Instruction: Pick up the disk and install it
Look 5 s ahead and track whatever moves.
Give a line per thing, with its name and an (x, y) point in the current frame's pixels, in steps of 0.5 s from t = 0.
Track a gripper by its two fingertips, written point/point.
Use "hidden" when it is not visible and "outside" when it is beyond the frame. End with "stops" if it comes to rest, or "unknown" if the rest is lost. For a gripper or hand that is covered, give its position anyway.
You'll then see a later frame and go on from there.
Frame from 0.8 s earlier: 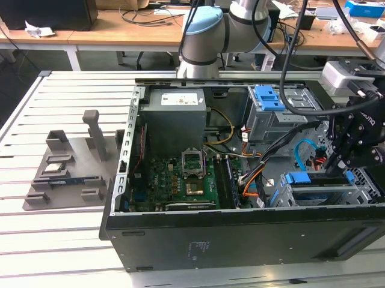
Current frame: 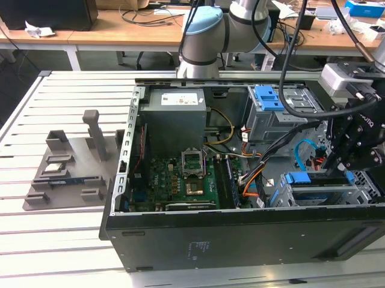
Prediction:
black robot gripper: (324, 169)/(330, 176) (331, 160)/(336, 166) (337, 151)/(342, 155) (332, 149)/(336, 156) (326, 148)/(331, 157) (321, 147)/(325, 157) (316, 146)/(319, 158) (315, 151)/(318, 158) (316, 156)/(319, 159) (318, 160)/(320, 163) (319, 164)/(322, 168)

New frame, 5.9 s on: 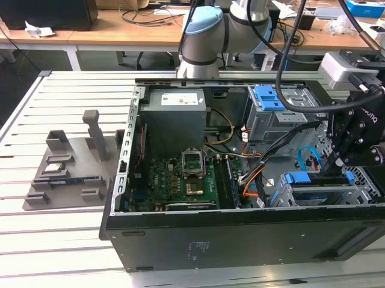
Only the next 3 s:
black robot gripper: (322, 172)/(325, 175) (322, 172)/(325, 175) (321, 172)/(325, 175) (320, 172)/(324, 175) (319, 172)/(323, 176) (319, 169)/(323, 174) (321, 164)/(326, 169)

